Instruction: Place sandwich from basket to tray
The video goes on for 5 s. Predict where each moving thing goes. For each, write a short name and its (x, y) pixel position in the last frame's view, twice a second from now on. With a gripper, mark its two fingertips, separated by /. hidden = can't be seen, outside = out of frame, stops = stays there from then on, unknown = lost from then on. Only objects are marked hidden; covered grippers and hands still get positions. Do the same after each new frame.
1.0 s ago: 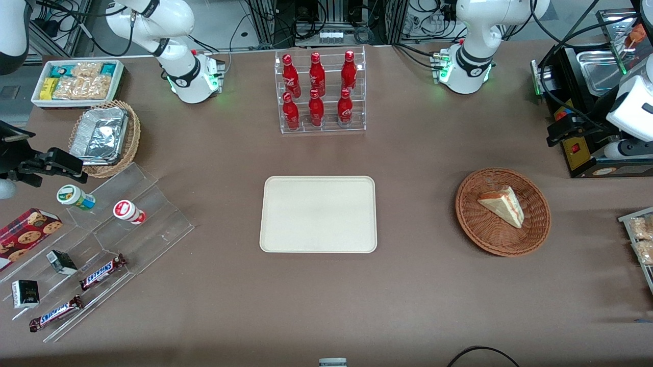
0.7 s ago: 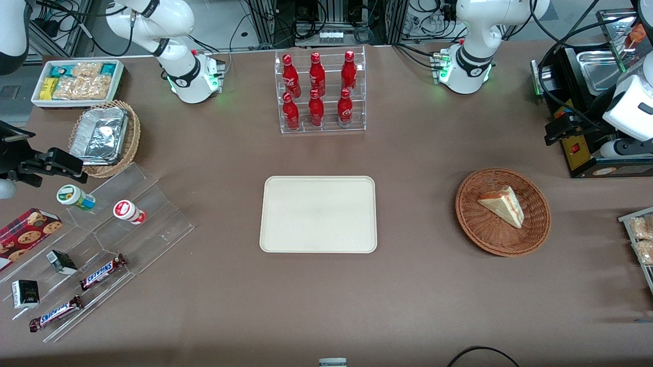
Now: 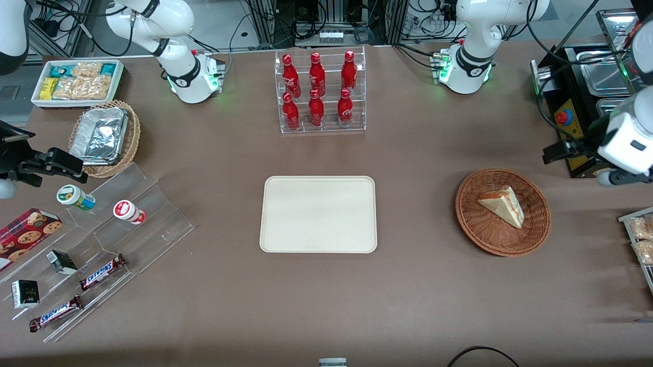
triangular sandwich: (503, 206) (503, 206) (503, 206) (503, 206) (503, 206) (492, 204) (480, 201) (412, 206) (372, 209) (355, 211) (351, 213)
gripper: (547, 161)/(585, 155) (533, 186)/(564, 174) (512, 203)/(533, 186) (504, 210)/(524, 193) (497, 212)/(513, 197) (501, 206)/(507, 200) (475, 200)/(480, 198) (405, 202)/(411, 201) (368, 200)/(373, 200) (356, 204)/(362, 205) (352, 210)/(358, 211)

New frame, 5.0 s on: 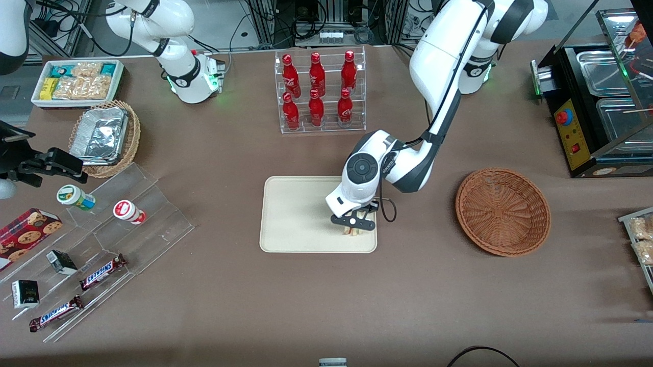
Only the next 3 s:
gripper: (352, 210)/(358, 211) (349, 211)/(356, 212) (340, 210)/(361, 214) (354, 211)/(384, 209) (435, 202)/(470, 202) (486, 180)/(524, 180) (529, 145)/(570, 146)

